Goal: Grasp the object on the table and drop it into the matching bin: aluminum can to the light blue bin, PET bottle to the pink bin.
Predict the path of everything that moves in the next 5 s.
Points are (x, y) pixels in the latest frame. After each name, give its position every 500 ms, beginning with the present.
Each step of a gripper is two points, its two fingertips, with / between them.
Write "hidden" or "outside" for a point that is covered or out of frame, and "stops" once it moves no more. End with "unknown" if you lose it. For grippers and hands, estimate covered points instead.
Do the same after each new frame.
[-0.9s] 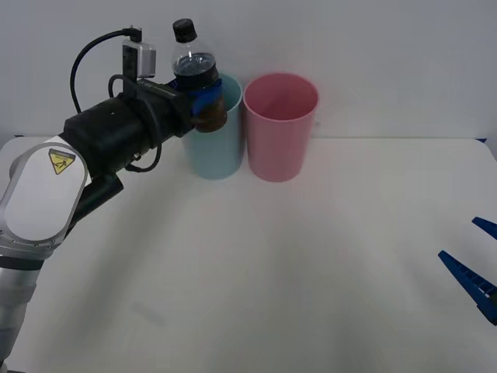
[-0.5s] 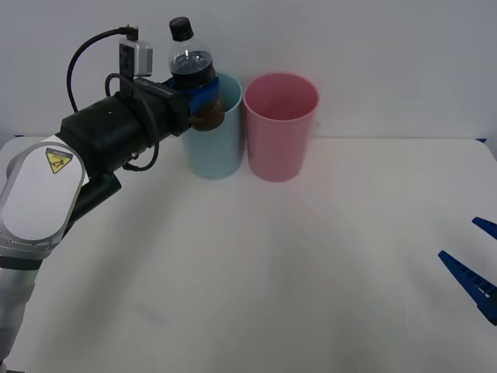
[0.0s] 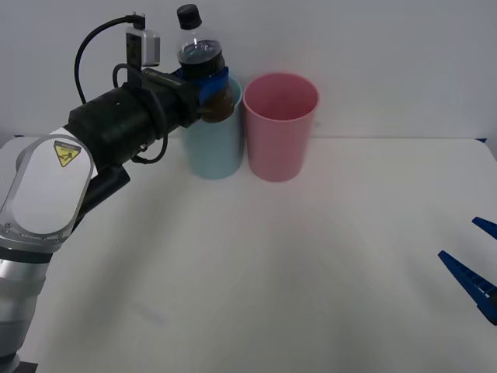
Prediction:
PET bottle with black cap: (205, 70) (234, 52) (255, 49) (274, 48) (278, 84) (281, 120) (282, 141) (281, 141) stops
robot's left gripper: (219, 68)/(210, 65) (247, 52)/(238, 49) (271, 35)/(261, 33) (287, 42)/(278, 39) (301, 43)/(291, 40) (311, 42)/(277, 33) (313, 40)/(267, 29) (281, 34)/(236, 26) (214, 47)/(172, 41) (124, 101)/(80, 88) (56, 163)/(12, 140)

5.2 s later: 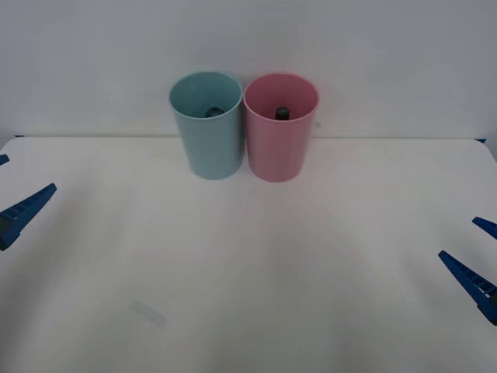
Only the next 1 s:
robot's left gripper: (49, 185)/(5, 158) (41, 231)/outside (48, 241)/(4, 214)

